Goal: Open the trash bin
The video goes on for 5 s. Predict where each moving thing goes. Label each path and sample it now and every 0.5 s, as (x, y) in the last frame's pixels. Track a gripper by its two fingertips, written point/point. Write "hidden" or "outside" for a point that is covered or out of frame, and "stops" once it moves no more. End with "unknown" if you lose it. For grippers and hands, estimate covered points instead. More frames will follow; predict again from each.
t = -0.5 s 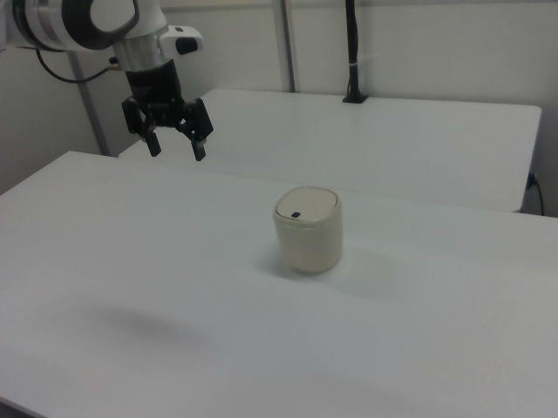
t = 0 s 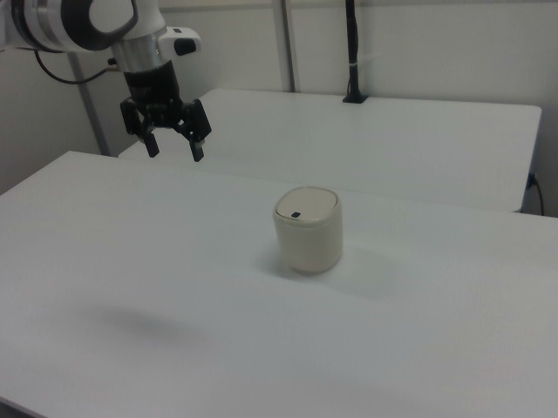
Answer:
cream trash bin lid: (307, 204) (307, 204) (307, 204) (307, 204) (307, 204) (307, 204) (307, 204) (307, 204) (307, 204) (306, 204) (309, 189)
gripper: (199, 159)/(158, 156) (198, 159)/(157, 156) (201, 159)/(158, 158) (226, 151)/(184, 155) (260, 157)/(244, 157) (284, 171)/(284, 171) (300, 200)/(299, 200) (305, 211)/(304, 210) (303, 212)/(303, 212) (303, 213)/(303, 213) (303, 201)/(303, 201)

